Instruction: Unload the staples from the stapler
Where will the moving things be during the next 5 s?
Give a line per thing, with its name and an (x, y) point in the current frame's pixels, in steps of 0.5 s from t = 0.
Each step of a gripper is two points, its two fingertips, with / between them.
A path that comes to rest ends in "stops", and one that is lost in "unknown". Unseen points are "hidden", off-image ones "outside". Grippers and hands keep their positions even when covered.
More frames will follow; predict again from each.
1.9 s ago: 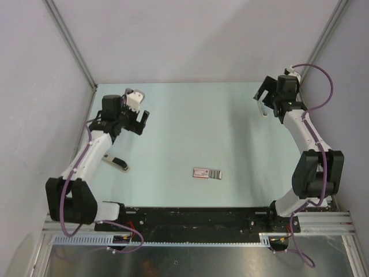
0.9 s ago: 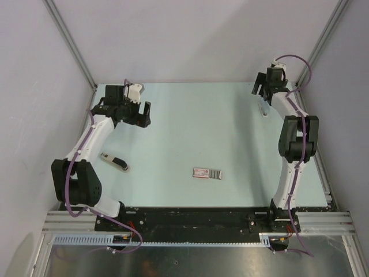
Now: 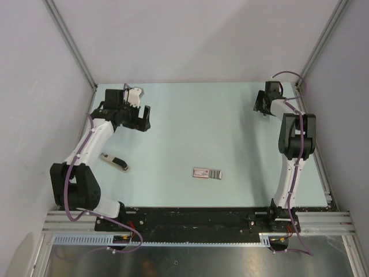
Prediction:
light blue stapler: (263, 108) (262, 107) (261, 106) (261, 105) (222, 117) (181, 133) (152, 143) (150, 137) (148, 138) stops
robot's left gripper: (132, 121)/(149, 126) (132, 122)/(149, 127) (131, 123)/(148, 128) (129, 121)/(146, 126) (128, 122)/(145, 128) (128, 135)/(145, 141) (136, 147)/(150, 156) (140, 149)/(150, 157) (140, 150)/(148, 157) (142, 151)/(149, 157) (143, 153)/(144, 154)
robot's right gripper: (258, 110)/(269, 113) (258, 105)/(267, 106) (260, 106)/(265, 107) (259, 105)/(264, 106) (223, 114)/(228, 115) (180, 132)/(185, 132) (153, 144)/(158, 145) (152, 138)/(156, 140) (151, 141)/(155, 142) (147, 142)/(151, 143) (146, 144)/(150, 145)

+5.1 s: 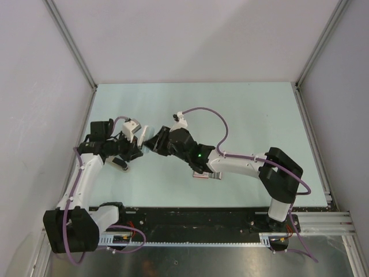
light blue stapler: (147, 138) (146, 139) (147, 139) (147, 141) (147, 144) (151, 151) (154, 150) (162, 146) hidden hidden (149, 149)
robot's left gripper: (142, 152)/(143, 153) (140, 152)/(141, 153) (141, 152)/(142, 153) (139, 152)/(140, 153) (132, 151)/(133, 152) (135, 154)/(136, 155) (138, 152)/(142, 158) (129, 134)/(137, 141) (111, 133)/(127, 142) (110, 134)/(128, 143) (110, 133)/(127, 139)
robot's right gripper: (145, 144)/(149, 145) (141, 145)/(147, 147) (141, 149)/(145, 150) (143, 151)/(147, 152) (146, 160)/(150, 159) (153, 169)/(157, 167) (154, 162)/(158, 160) (163, 156)/(167, 154) (154, 161)/(159, 159) (153, 161)/(159, 158) (153, 164)/(162, 158)

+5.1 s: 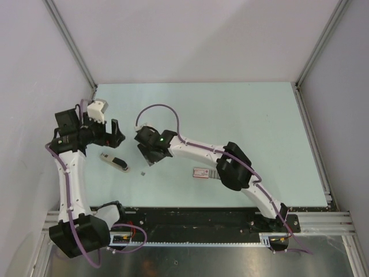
black and beige stapler: (115, 162) (115, 162) (115, 162) (115, 162) (115, 162) (115, 162) (115, 162) (115, 162) (119, 160) (144, 148) (175, 128)
robot's left gripper: (106, 131)/(124, 136) (94, 128)/(114, 131) (85, 129)/(106, 129) (85, 131)/(104, 129) (86, 132)/(105, 130) (86, 133)/(105, 131) (87, 133)/(105, 131) (86, 134)/(105, 132) (87, 134)/(105, 132) (90, 134)/(106, 132) (97, 133)/(114, 132)
robot's right gripper: (152, 162)/(161, 156) (123, 170)/(131, 158) (114, 166)/(120, 154) (121, 172)/(127, 162) (126, 170)/(132, 160) (112, 169)/(118, 159) (121, 169)/(125, 161) (119, 168)/(122, 163) (122, 165)/(126, 161) (137, 144)/(141, 140) (172, 123)/(176, 120)

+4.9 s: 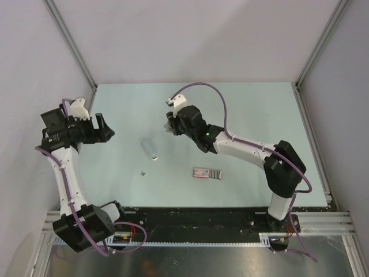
black and beige stapler: (175, 128) hidden hidden hidden (190, 145) stops
robot's left gripper: (97, 133)/(114, 132) (105, 132)/(121, 132) (108, 132)/(126, 133) (108, 132)/(127, 134) (111, 132)/(131, 136) (98, 139)/(109, 141) (103, 139)/(108, 141) (127, 133)/(144, 141) (133, 131)/(150, 139) (134, 129)/(151, 138) (136, 130)/(153, 139)
robot's right gripper: (170, 123)/(174, 120) (189, 124)/(193, 122) (186, 135)/(191, 133) (190, 147)/(198, 145) (195, 139)/(214, 137) (216, 126)/(216, 126) (205, 127)/(222, 127) (185, 138)/(204, 133) (186, 145)/(200, 140) (186, 151)/(198, 147) (189, 149)/(194, 148)

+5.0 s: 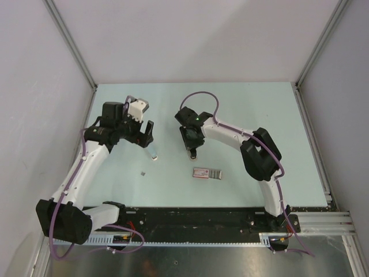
black and beige stapler: (190, 145) (190, 145) (189, 142) (185, 129) (184, 128) (184, 127) (189, 128) (192, 130) (194, 135) (194, 139) (191, 139)
robot's left gripper: (136, 130)/(153, 139) (137, 130)/(153, 139) (146, 134)/(162, 143) (164, 140)/(176, 149) (171, 143)/(181, 151) (178, 146)/(180, 148) (177, 143)/(177, 144) (174, 138)/(174, 138) (167, 135)/(168, 135) (165, 132)/(165, 133) (162, 129)/(162, 130)
robot's right gripper: (189, 149)/(194, 148) (189, 153)/(194, 151) (189, 149)/(194, 149) (183, 134)/(188, 135) (180, 134)/(184, 136) (179, 135)/(183, 137) (182, 137)/(186, 139) (189, 140)/(193, 141) (193, 150)/(197, 149) (195, 155)/(200, 154) (198, 160)/(202, 158)

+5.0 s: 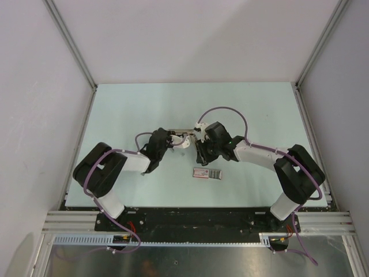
black and beige stapler: (191, 139) (194, 136) (206, 136) (210, 132) hidden hidden (208, 131) hidden (208, 131) stops
robot's left gripper: (162, 129)/(162, 130) (166, 130)/(168, 132) (181, 138)/(184, 144) (160, 126)/(165, 130) (150, 128)/(155, 132) (148, 130)/(154, 135) (144, 132)/(153, 138) (138, 133)/(149, 140) (130, 135)/(145, 143) (146, 139)/(156, 152) (168, 136)/(169, 152)
robot's right gripper: (198, 160)/(202, 158) (195, 149)/(199, 147) (201, 128)/(206, 127) (208, 122)/(213, 122) (212, 113)/(217, 113) (208, 126)/(213, 126) (201, 131)/(217, 131) (179, 140)/(194, 135) (172, 157)/(181, 150) (179, 151)/(188, 146) (185, 152)/(194, 150)

